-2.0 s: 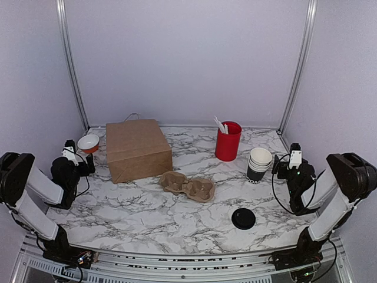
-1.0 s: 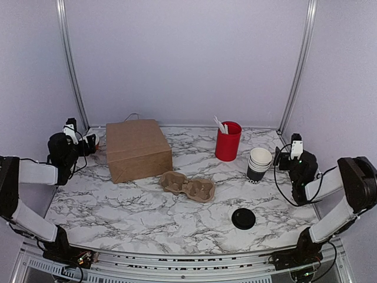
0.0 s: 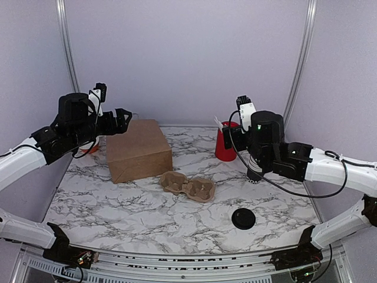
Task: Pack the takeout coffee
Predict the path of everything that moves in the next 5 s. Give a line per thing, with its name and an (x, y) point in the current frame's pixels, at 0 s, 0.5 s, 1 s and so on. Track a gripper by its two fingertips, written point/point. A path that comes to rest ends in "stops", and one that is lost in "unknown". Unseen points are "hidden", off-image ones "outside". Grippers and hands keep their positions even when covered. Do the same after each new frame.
black paper coffee cup: (259, 162) (259, 162) (259, 162) (259, 162) (259, 162) (259, 162) (259, 162) (260, 162) (264, 158) (260, 158) (252, 159)
robot's left gripper: (108, 117)/(130, 115) (106, 124)/(128, 119) (106, 133)/(125, 125) (105, 136)/(124, 126) (105, 139)/(124, 128) (105, 140)/(124, 129) (106, 141)/(124, 130) (106, 141)/(125, 129) (107, 142)/(125, 130) (109, 145)/(127, 133) (116, 147)/(134, 136)
robot's right gripper: (225, 127)/(253, 121) (234, 134)/(259, 134) (230, 151)/(255, 151) (244, 149)/(264, 148) (247, 156)/(259, 155) (247, 157)/(255, 156) (249, 156)/(252, 156) (253, 155)/(253, 155) (257, 149)/(257, 149) (253, 149)/(254, 149) (244, 147)/(245, 147)

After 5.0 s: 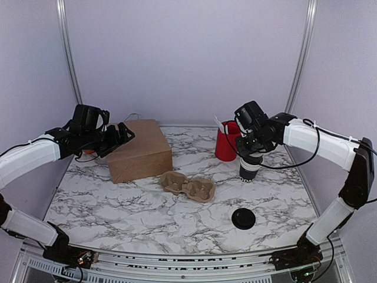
black paper coffee cup: (252, 160) (256, 140) (230, 148) (190, 191) (184, 201) stops
robot's left gripper: (116, 147)/(134, 135) (117, 147)/(135, 136) (118, 146)/(136, 135) (118, 146)/(135, 135) (116, 145)/(134, 134) (116, 144)/(134, 135) (115, 143)/(133, 133) (112, 139)/(131, 131) (110, 137)/(130, 130) (108, 138)/(128, 131) (108, 138)/(128, 132)
robot's right gripper: (244, 147)/(244, 147) (250, 129)/(250, 129) (223, 137)/(223, 137) (183, 186)/(183, 185) (174, 198)/(174, 198) (159, 204)/(171, 195) (173, 175)/(196, 163) (220, 180)/(243, 173) (235, 205)/(257, 199) (234, 211)/(255, 206) (236, 217)/(256, 213)

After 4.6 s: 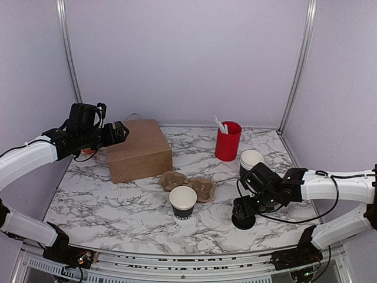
black plastic lid: (243, 219) (243, 218) (243, 218) (226, 205) (207, 191) (191, 184) (184, 193) (183, 195) stops
robot's left gripper: (108, 138)/(128, 132) (108, 139)/(128, 133) (107, 140)/(127, 134) (108, 141)/(127, 135) (113, 147)/(131, 139) (122, 165)/(137, 156) (132, 180)/(147, 172) (133, 182)/(148, 174) (133, 184)/(148, 176) (137, 190)/(152, 183) (150, 195)/(166, 192)
robot's right gripper: (234, 212)/(255, 207) (236, 218)/(255, 214) (235, 218)/(253, 214) (230, 203)/(248, 199) (208, 178)/(227, 172) (184, 187)/(200, 177) (178, 196)/(194, 184) (176, 199)/(191, 187) (176, 202)/(190, 189) stops

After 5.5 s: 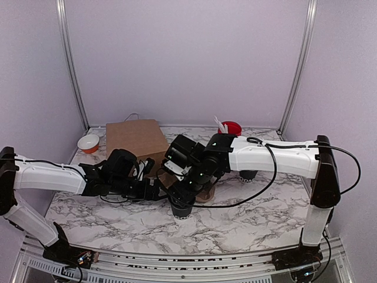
black paper coffee cup: (182, 203) (184, 202) (186, 202) (186, 203) (188, 203) (190, 203) (191, 204) (191, 204) (191, 204) (191, 204) (189, 206)
black plastic lid: (181, 196) (184, 195) (186, 195) (187, 196) (189, 196) (190, 196) (191, 197) (192, 197) (192, 197) (192, 197) (189, 200)
robot's left gripper: (154, 197)/(170, 195) (155, 194)/(173, 193) (157, 194)/(175, 193) (156, 191)/(176, 192) (159, 191)/(178, 192) (159, 190)/(179, 191) (161, 189)/(181, 190) (164, 187)/(183, 189) (171, 188)/(190, 190) (174, 191)/(190, 194) (174, 191)/(186, 194)
robot's right gripper: (174, 203)/(189, 191) (175, 202)/(191, 191) (177, 202)/(193, 191) (175, 202)/(194, 190) (175, 202)/(195, 189) (176, 199)/(197, 188) (177, 195)/(198, 188) (185, 177)/(205, 175) (209, 189)/(221, 188) (205, 195)/(213, 194) (201, 198)/(207, 198)

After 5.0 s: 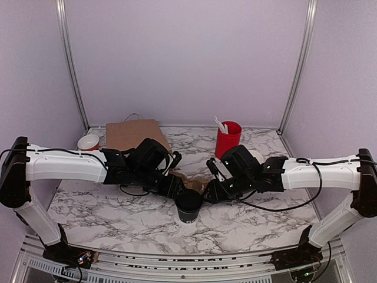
black paper coffee cup: (188, 206) (187, 207) (186, 207) (186, 207) (184, 206) (182, 206) (180, 205) (180, 205) (179, 207) (178, 209) (175, 210)
black plastic lid: (189, 200) (187, 200) (186, 200) (186, 200) (184, 199) (182, 199) (180, 198) (180, 199) (179, 200) (178, 203) (175, 205)
robot's left gripper: (174, 191)/(186, 194) (172, 191)/(187, 195) (170, 184)/(185, 187) (168, 188)/(182, 191) (167, 186)/(180, 188) (163, 181)/(178, 184) (160, 179)/(174, 182) (158, 185)/(172, 187) (158, 186)/(172, 189) (158, 190)/(171, 192) (154, 191)/(168, 193)
robot's right gripper: (201, 198)/(207, 198) (198, 195)/(205, 195) (200, 198)/(207, 197) (199, 204)/(206, 202) (198, 207)/(204, 206) (196, 206)/(202, 205) (195, 205)/(201, 203) (197, 201)/(203, 199) (196, 200)/(202, 198) (193, 199)/(199, 197) (185, 196)/(193, 194)

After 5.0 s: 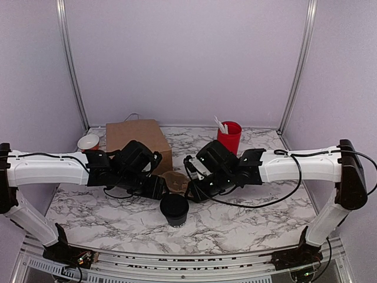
black paper coffee cup: (175, 210) (177, 209) (177, 209) (180, 210) (183, 212) (187, 214) (187, 214) (187, 215) (187, 216) (186, 217) (186, 219)
black plastic lid: (174, 205) (177, 203) (177, 203) (180, 204) (184, 206) (188, 208) (188, 208) (188, 210) (187, 211) (187, 213) (187, 215)
robot's left gripper: (154, 191)/(168, 193) (147, 187)/(162, 188) (141, 209)/(155, 208) (151, 211)/(164, 206) (160, 219)/(173, 214) (153, 215)/(166, 210) (149, 208)/(161, 203) (160, 206)/(171, 202) (163, 209)/(173, 206) stops
robot's right gripper: (186, 196)/(193, 194) (190, 192)/(200, 189) (198, 203)/(208, 200) (202, 210)/(212, 209) (201, 207)/(211, 207) (202, 208)/(211, 208) (203, 210)/(211, 210) (202, 210)/(209, 210) stops

